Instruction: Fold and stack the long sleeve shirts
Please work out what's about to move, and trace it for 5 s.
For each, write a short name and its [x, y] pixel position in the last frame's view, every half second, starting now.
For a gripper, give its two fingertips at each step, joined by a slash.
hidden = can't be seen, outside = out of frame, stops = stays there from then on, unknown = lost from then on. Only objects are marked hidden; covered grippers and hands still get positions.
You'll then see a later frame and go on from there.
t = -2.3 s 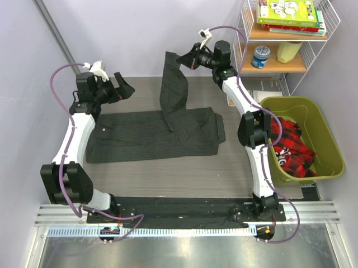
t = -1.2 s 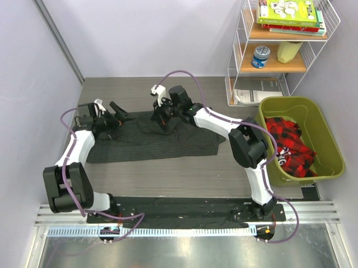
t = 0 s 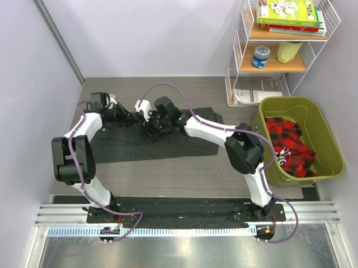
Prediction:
dark pinstriped long sleeve shirt: [156, 135] [156, 135] [156, 135] [156, 135] [156, 135] [156, 135] [156, 135] [154, 132] [151, 123] [157, 126] [167, 133]
robot's left gripper: [140, 121]/[140, 121] [127, 131]/[127, 131] [119, 131]/[120, 132] [102, 138]/[109, 137] [110, 139]/[116, 138] [114, 141]/[114, 141] [107, 129]/[111, 130] [100, 120]/[114, 123] [99, 116]/[113, 124] [117, 131]/[124, 144] [160, 151]/[161, 167]
robot's right gripper: [142, 135]/[145, 128] [173, 118]/[183, 108] [181, 127]/[186, 123] [184, 131]/[188, 128] [185, 132]/[189, 129] [187, 130]/[191, 127] [189, 130]/[193, 127] [193, 127]/[195, 126] [187, 100]/[191, 96] [184, 87]/[196, 78] [205, 109]/[219, 104]

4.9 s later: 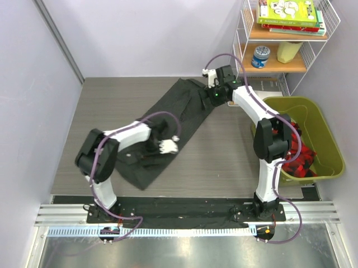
dark pinstriped long sleeve shirt: [164, 132] [181, 139] [183, 138] [188, 137] [185, 135] [185, 135] [185, 135] [185, 135] [185, 134] [185, 131] [186, 123]
robot's left gripper: [145, 150]/[146, 167] [161, 139]/[167, 155] [157, 160]/[161, 172] [169, 166]/[173, 179] [165, 159]/[171, 173] [153, 162]/[152, 182] [163, 168]/[157, 187] [168, 169]/[162, 186] [166, 177]/[166, 177] [164, 171]/[164, 171] [168, 142]/[168, 142]
robot's right gripper: [202, 109]/[216, 103] [201, 118]/[210, 114] [202, 123]/[209, 119] [198, 114]/[204, 110] [189, 102]/[201, 95] [206, 140]/[212, 121] [212, 188]/[207, 168] [205, 180]/[201, 171] [205, 174]/[205, 174] [204, 163]/[204, 163] [205, 137]/[205, 137]

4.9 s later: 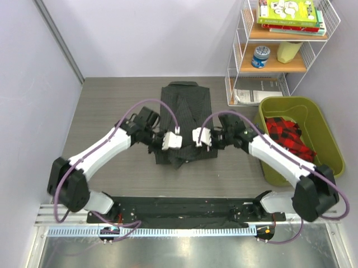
dark pinstriped long sleeve shirt: [186, 124] [186, 120] [187, 117] [187, 115] [187, 114] [187, 114] [183, 127] [179, 136] [178, 137] [179, 134] [181, 131]
robot's left gripper: [167, 151]/[167, 151] [170, 127]/[170, 127] [169, 122]/[169, 122] [170, 117]/[170, 121] [150, 99]/[156, 105] [169, 115]/[173, 117] [164, 125]/[167, 126] [152, 131]/[158, 132] [162, 147]/[168, 144] [163, 138]/[169, 133] [175, 169]/[180, 165]
robot's right gripper: [206, 144]/[206, 144] [203, 125]/[203, 125] [202, 119]/[202, 119] [204, 122]/[204, 112] [208, 107]/[214, 100] [198, 112]/[200, 111] [197, 120]/[199, 118] [200, 131]/[204, 128] [187, 147]/[191, 146] [192, 138]/[199, 141] [186, 159]/[191, 162]

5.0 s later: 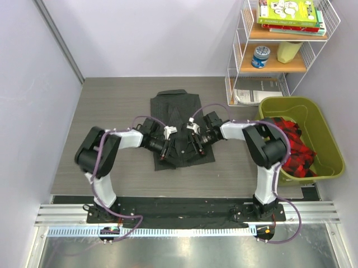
dark pinstriped long sleeve shirt: [181, 131] [181, 131] [181, 131] [181, 134] [183, 141] [184, 149] [185, 151] [183, 150] [182, 158] [181, 162] [181, 162]
robot's left gripper: [176, 167]/[181, 165] [164, 162]/[169, 158] [166, 152]/[171, 163] [176, 162]/[178, 171] [176, 167]/[176, 167] [176, 179]/[176, 179] [180, 147]/[180, 147] [175, 137]/[176, 140] [166, 141]/[169, 147] [162, 152]/[164, 156] [174, 145]/[176, 152]
robot's right gripper: [184, 160]/[189, 161] [194, 160]/[198, 164] [184, 133]/[187, 132] [178, 140]/[180, 139] [177, 143]/[181, 142] [178, 118]/[184, 114] [183, 127]/[186, 125] [184, 131]/[186, 129] [184, 139]/[185, 137] [186, 132]/[187, 131] [181, 132]/[183, 131]

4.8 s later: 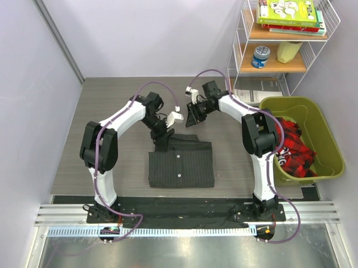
dark pinstriped long sleeve shirt: [181, 162] [181, 162] [181, 161] [182, 159] [182, 156] [182, 156] [182, 156] [182, 155] [183, 148] [182, 145] [182, 145]
robot's left gripper: [166, 144]/[168, 150] [180, 148]/[181, 156] [182, 152]/[182, 153] [185, 143]/[185, 143] [185, 137]/[185, 137] [176, 115]/[178, 123] [160, 127]/[165, 132] [162, 134]/[162, 135] [161, 132]/[161, 132] [150, 126]/[158, 128] [169, 157]/[174, 154]
robot's right gripper: [186, 127]/[188, 126] [179, 136]/[180, 135] [180, 140]/[181, 139] [180, 140]/[181, 140] [181, 141]/[182, 140] [187, 124]/[191, 121] [201, 137]/[206, 132] [207, 137]/[207, 137] [205, 130]/[205, 130] [200, 126]/[211, 121] [187, 158]/[194, 157]

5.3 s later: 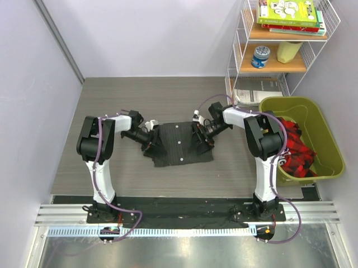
dark pinstriped long sleeve shirt: [181, 144] [182, 141] [184, 140] [197, 150] [200, 154] [195, 149] [193, 147] [166, 138] [137, 124] [141, 130] [152, 142]
robot's left gripper: [160, 158]/[167, 153] [144, 143]/[152, 143] [121, 124]/[134, 122] [136, 137]/[148, 138] [163, 150]/[172, 145] [168, 149]/[174, 145] [173, 147]/[177, 143] [160, 139]/[160, 139] [119, 100]/[119, 100] [151, 143]/[151, 143] [173, 132]/[181, 139]
robot's right gripper: [190, 151]/[198, 154] [187, 137]/[195, 127] [176, 158]/[177, 149] [209, 161]/[208, 145] [197, 159]/[201, 148] [190, 152]/[194, 141] [189, 152]/[193, 140] [187, 149]/[194, 136] [195, 145]/[204, 134] [200, 145]/[210, 135] [202, 143]/[213, 135]

